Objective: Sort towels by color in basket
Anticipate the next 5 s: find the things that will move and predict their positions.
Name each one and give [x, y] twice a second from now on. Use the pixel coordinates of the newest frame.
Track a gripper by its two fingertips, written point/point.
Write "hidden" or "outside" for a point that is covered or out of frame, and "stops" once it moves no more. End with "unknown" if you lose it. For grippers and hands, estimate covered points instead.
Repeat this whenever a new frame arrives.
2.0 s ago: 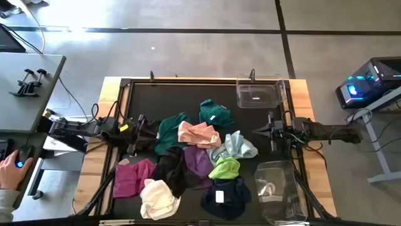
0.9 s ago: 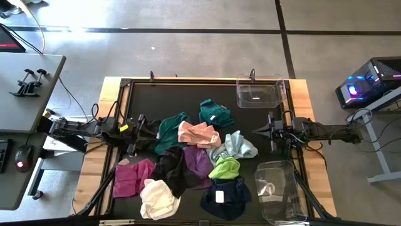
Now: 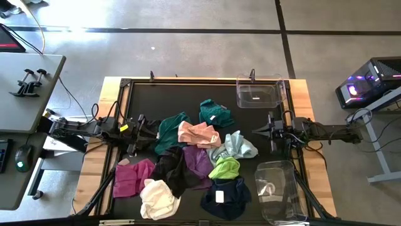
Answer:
pale blue cloth: [234, 148] [234, 148] [234, 148] [234, 148] [234, 148] [235, 145] [238, 131] [242, 116] [254, 83] [257, 93] [258, 95]
right gripper: [252, 131]/[252, 132] [252, 131]/[252, 132] [248, 131]/[248, 133] [244, 132]/[244, 134] [240, 132]/[241, 141] [236, 131]/[239, 145] [239, 123]/[240, 131] [241, 114]/[242, 117] [254, 85]/[253, 87] [256, 94]/[254, 95] [266, 97]/[263, 97]

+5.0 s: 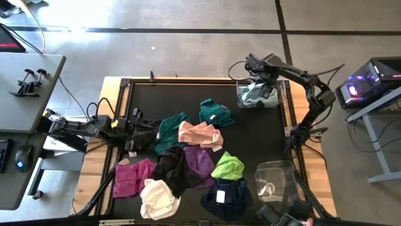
navy cloth: [226, 198] [226, 198] [226, 198] [226, 198] [226, 198] [226, 198] [226, 199] [227, 199] [243, 190] [264, 192] [276, 191]
left gripper: [156, 127]/[156, 132] [156, 127]/[156, 132] [156, 127]/[156, 132] [155, 127]/[155, 132] [154, 126]/[154, 131] [153, 126]/[153, 132] [152, 128]/[152, 134] [148, 125]/[148, 131] stops
right gripper: [266, 97]/[263, 97] [253, 96]/[250, 95] [249, 96]/[246, 96] [243, 108]/[241, 110] [229, 138]/[230, 143] [223, 168]/[228, 181] [225, 190]/[232, 202] [229, 196]/[231, 199] [245, 189]/[247, 192] [262, 190]/[264, 193] [269, 191]/[272, 193]

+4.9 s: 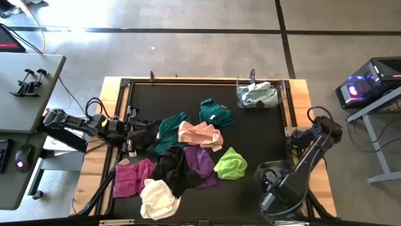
lime green cloth: [231, 164] [231, 164] [231, 164] [231, 164] [231, 164] [231, 164] [229, 164] [229, 163] [227, 149] [257, 90] [262, 90]
left gripper: [147, 124]/[147, 130] [147, 124]/[147, 130] [147, 124]/[147, 130] [147, 124]/[147, 130] [148, 125]/[148, 130] [148, 125]/[148, 131] [152, 125]/[152, 131] [159, 124]/[159, 131] [160, 122]/[161, 126] [162, 116]/[164, 120] [159, 108]/[162, 112]
right gripper: [270, 191]/[273, 193] [264, 189]/[269, 193] [264, 189]/[271, 195] [264, 189]/[273, 196] [253, 178]/[260, 188] [233, 161]/[237, 174] [228, 160]/[232, 172] [229, 164]/[230, 167] [230, 151]/[231, 154] [252, 91]/[251, 93] [259, 90]/[255, 88]

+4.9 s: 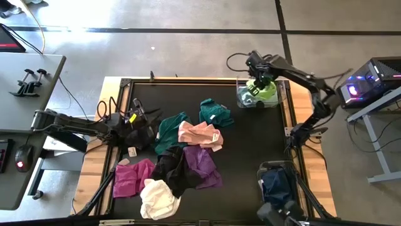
small teal cloth: [216, 114] [216, 114] [216, 114] [216, 114] [216, 114] [216, 114] [217, 117] [226, 131] [254, 163] [276, 189] [276, 192]
left gripper: [160, 109]/[162, 113] [158, 105]/[161, 110] [159, 105]/[162, 110] [160, 106]/[162, 111] [160, 107]/[163, 112] [161, 108]/[163, 113] [161, 108]/[163, 113] [161, 111]/[163, 116] [163, 120]/[163, 126] [164, 128]/[163, 133] [164, 127]/[163, 132]
right gripper: [259, 89]/[257, 88] [256, 94]/[249, 90] [253, 100]/[247, 97] [249, 94]/[244, 90] [228, 103]/[225, 110] [211, 112]/[211, 125] [214, 119]/[214, 122] [225, 130]/[225, 133] [251, 161]/[253, 164] [272, 185]/[275, 188] [269, 184]/[276, 191]

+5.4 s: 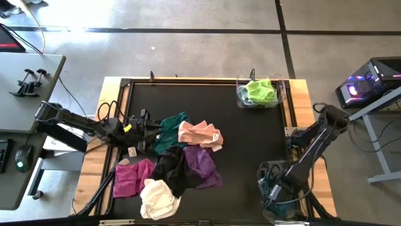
purple cloth: [201, 166] [201, 166] [201, 166] [201, 166] [202, 165] [208, 166] [226, 174] [256, 191] [275, 196] [280, 196] [280, 196]
right gripper: [266, 184]/[278, 193] [265, 181]/[276, 190] [254, 179]/[263, 190] [217, 161]/[220, 176] [205, 157]/[207, 165] [214, 163]/[216, 167] [236, 174]/[237, 177] [267, 189]/[268, 192] [278, 194]/[280, 197] [272, 190]/[274, 192] [268, 187]/[274, 193]

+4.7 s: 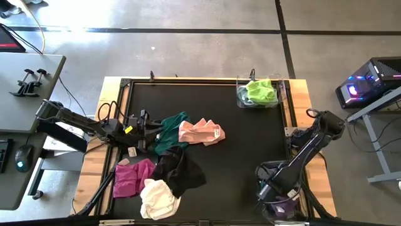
peach cloth: [201, 132] [201, 132] [201, 132] [201, 132] [201, 132] [201, 132] [201, 132] [202, 132] [205, 129] [223, 116] [250, 95]
left gripper: [164, 125]/[164, 130] [164, 124]/[164, 129] [164, 123]/[164, 128] [164, 123]/[164, 128] [164, 122]/[164, 127] [164, 123]/[164, 128] [164, 124]/[164, 129] [163, 122]/[163, 127] [159, 110]/[161, 115] [157, 104]/[160, 109] [156, 102]/[159, 106]
right gripper: [268, 188]/[271, 190] [268, 187]/[275, 194] [266, 188]/[274, 194] [271, 185]/[279, 192] [269, 186]/[277, 192] [251, 167]/[256, 176] [229, 145]/[231, 155] [211, 126]/[211, 138] [213, 127]/[213, 133] [227, 117]/[226, 119] [250, 100]/[248, 100]

